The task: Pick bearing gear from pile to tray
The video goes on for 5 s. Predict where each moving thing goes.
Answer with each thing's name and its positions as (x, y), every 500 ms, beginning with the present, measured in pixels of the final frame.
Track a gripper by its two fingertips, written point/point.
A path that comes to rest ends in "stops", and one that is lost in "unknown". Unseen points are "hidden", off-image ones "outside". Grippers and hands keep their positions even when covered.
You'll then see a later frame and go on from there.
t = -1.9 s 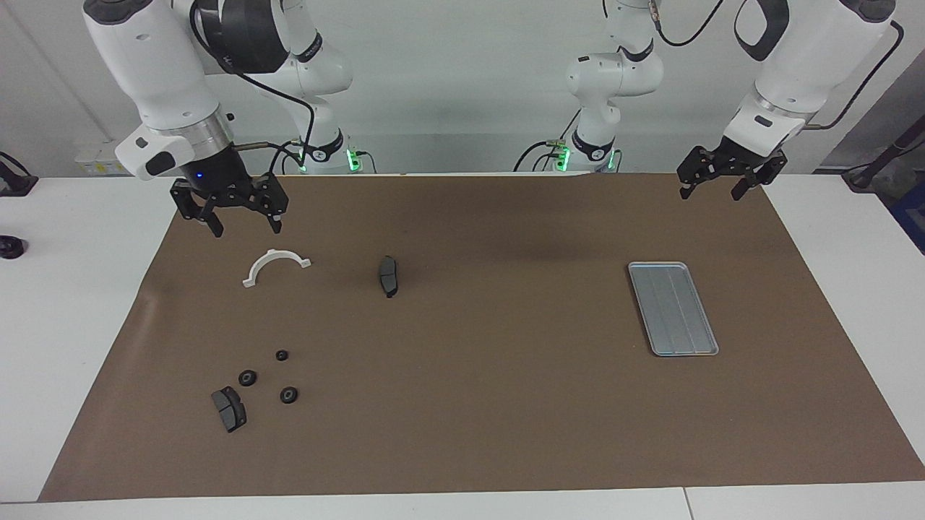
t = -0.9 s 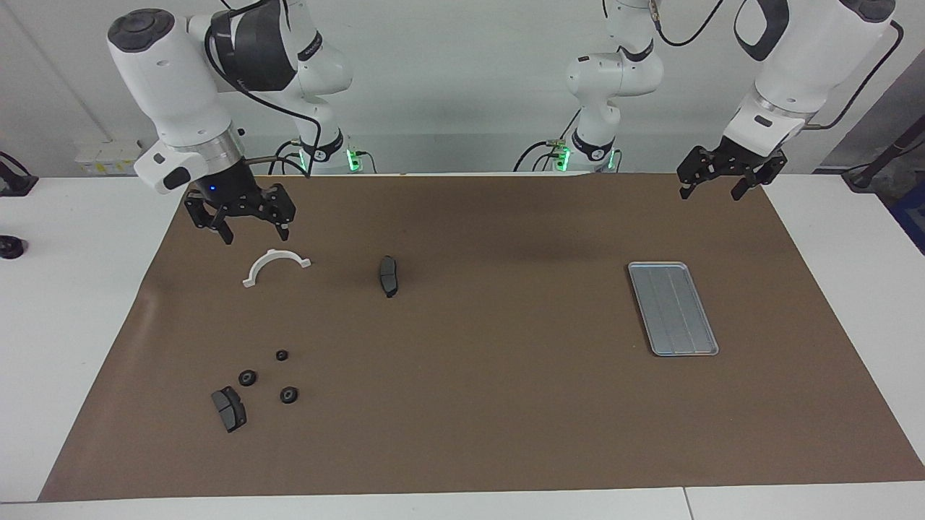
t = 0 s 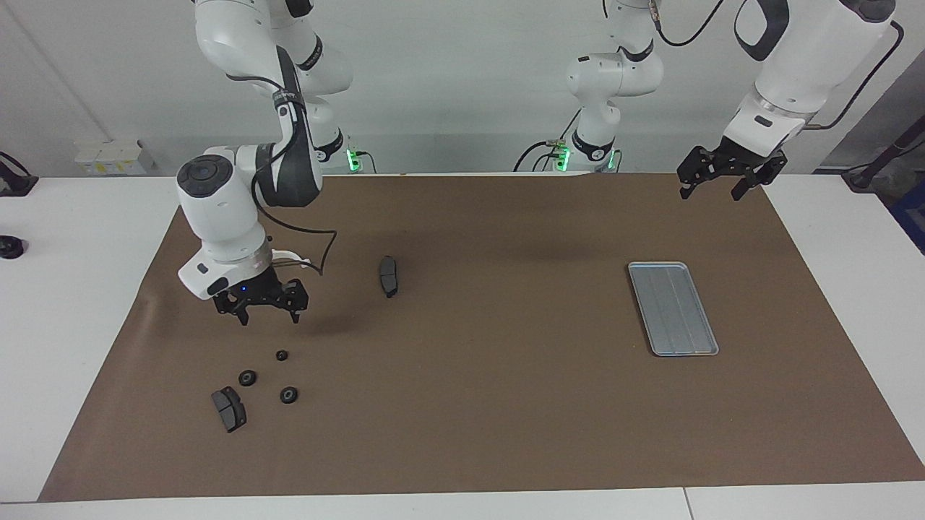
small black bearing gear: (282, 355) (282, 355) (282, 355) (282, 355) (282, 355) (282, 355) (282, 355) (282, 355) (282, 355) (288, 355) (319, 353)
robot's right gripper: (246, 322)/(294, 320) (245, 341)/(289, 340) (255, 355)/(292, 354) (264, 360)/(293, 359) (266, 352)/(291, 350) (267, 352)/(289, 351) (267, 356)/(289, 355) (269, 357)/(288, 356) (273, 357)/(287, 356) (274, 357)/(286, 356) (298, 358)/(309, 357)

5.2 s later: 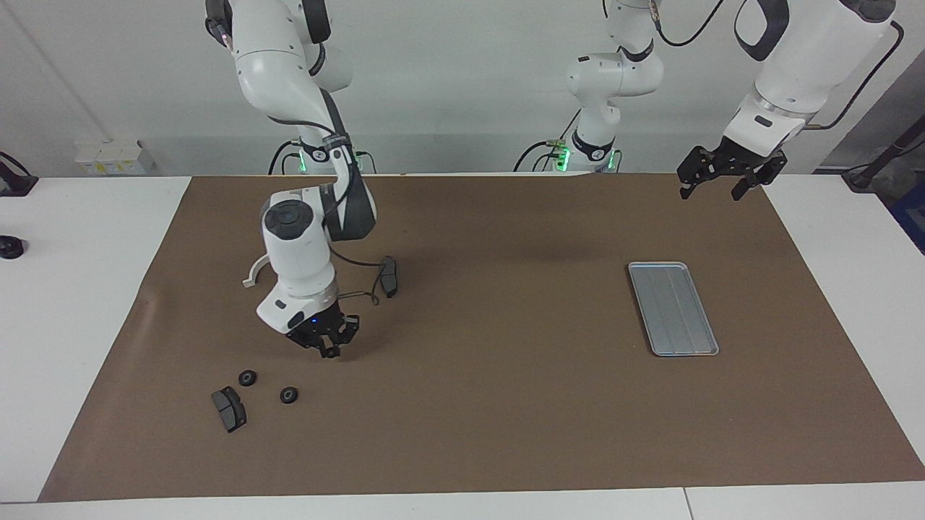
small black bearing gear: (330, 352) (435, 326) (492, 326) (547, 319) (571, 315) stops
robot's left gripper: (688, 194)/(735, 195) (688, 194)/(735, 195) (688, 194)/(735, 195) (688, 194)/(735, 195) (688, 194)/(735, 195) (688, 194)/(735, 195) (688, 196)/(735, 196) (630, 257)/(668, 248) (587, 305)/(618, 294) (572, 325)/(595, 315) (570, 320)/(590, 311)
robot's right gripper: (325, 354)/(337, 353) (429, 330)/(440, 327) (489, 329)/(500, 326) (548, 326)/(559, 322) (564, 302)/(596, 291) (492, 351)/(529, 344) (361, 397)/(400, 395) (285, 397)/(323, 396) (276, 403)/(308, 401) (270, 400)/(292, 400) (276, 397)/(293, 397)

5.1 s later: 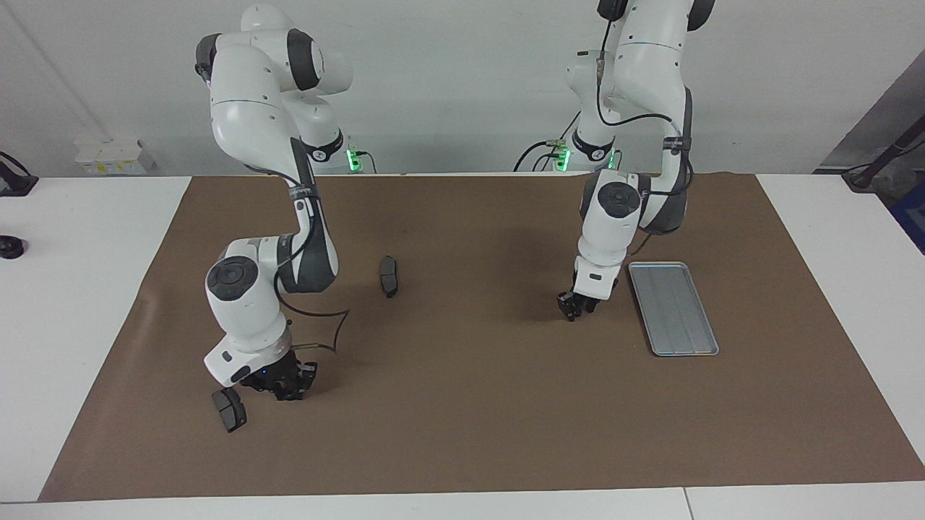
small black bearing gear: (575, 312) (577, 313) (609, 308) (687, 290) (673, 285) (669, 299) (675, 315) stops
black bearing gear: (292, 393) (368, 379) (461, 353) (515, 332) (544, 321) (545, 329) (545, 329) (545, 329) (545, 329) (545, 329) (553, 328)
robot's left gripper: (571, 320)/(589, 311) (574, 318)/(582, 314) (607, 311)/(615, 307) (700, 293)/(708, 289) (669, 285)/(676, 282) (676, 303)/(683, 301) (660, 316)/(689, 308) (584, 309)/(614, 293) (538, 332)/(563, 318) (537, 334)/(557, 324) (543, 333)/(554, 327)
robot's right gripper: (281, 397)/(298, 396) (361, 386)/(377, 383) (451, 361)/(467, 357) (517, 338)/(533, 332) (540, 316)/(568, 305) (471, 358)/(513, 349) (332, 401)/(378, 395) (258, 393)/(304, 392) (238, 388)/(280, 387) (221, 378)/(258, 380) (229, 374)/(261, 375)

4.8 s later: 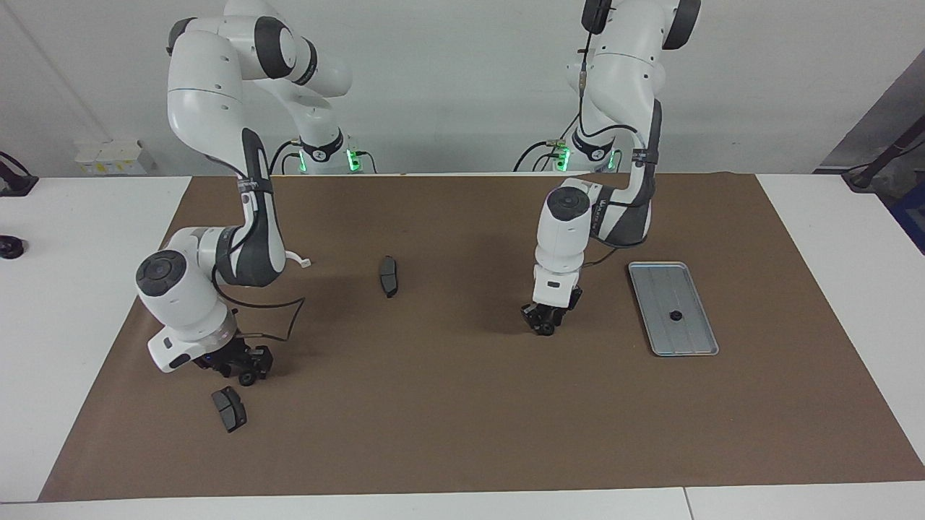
black bearing gear: (545, 329) (568, 326) (651, 301) (673, 291) (661, 288) stops
black bearing gear: (247, 378) (245, 378) (257, 378) (346, 358) (450, 331) (510, 321) (532, 330) stops
robot's left gripper: (539, 334)/(556, 325) (552, 332)/(564, 326) (658, 303)/(670, 296) (663, 295)/(674, 289) (655, 291)/(672, 283) (655, 287)/(689, 275) (631, 290)/(667, 278) (568, 314)/(601, 297) (519, 335)/(544, 320) (526, 338)/(547, 326) (530, 337)/(541, 330)
robot's right gripper: (227, 374)/(261, 376) (236, 374)/(254, 375) (243, 375)/(259, 376) (351, 353)/(367, 352) (448, 331)/(464, 328) (505, 329)/(519, 323) (531, 305)/(563, 293) (447, 314)/(493, 304) (333, 260)/(384, 253) (248, 199)/(302, 194) (239, 185)/(292, 183)

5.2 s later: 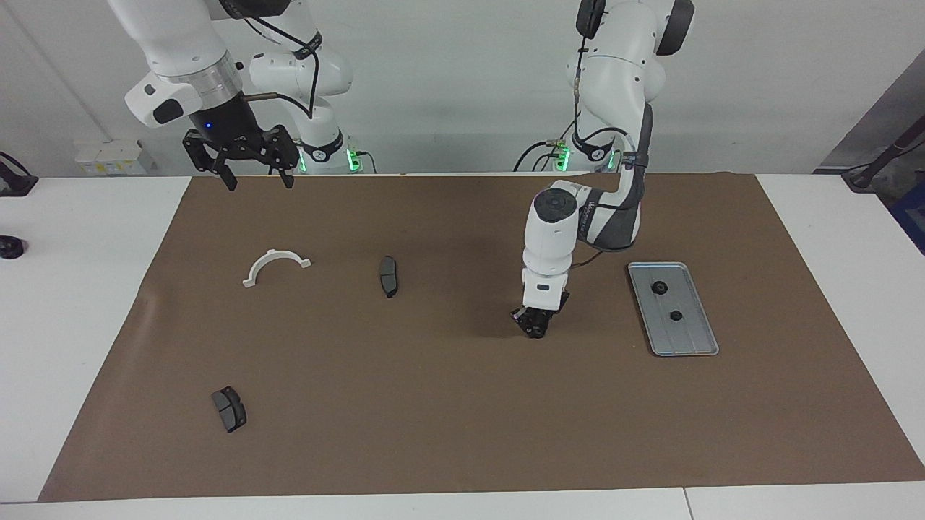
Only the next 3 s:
black bearing gear: (535, 332) (614, 315) (661, 292) (682, 278) stops
robot's left gripper: (531, 336)/(542, 330) (614, 319)/(625, 311) (691, 293)/(702, 287) (678, 281)/(689, 276) (679, 282)/(713, 272) (672, 273)/(715, 272) (679, 249)/(725, 250)

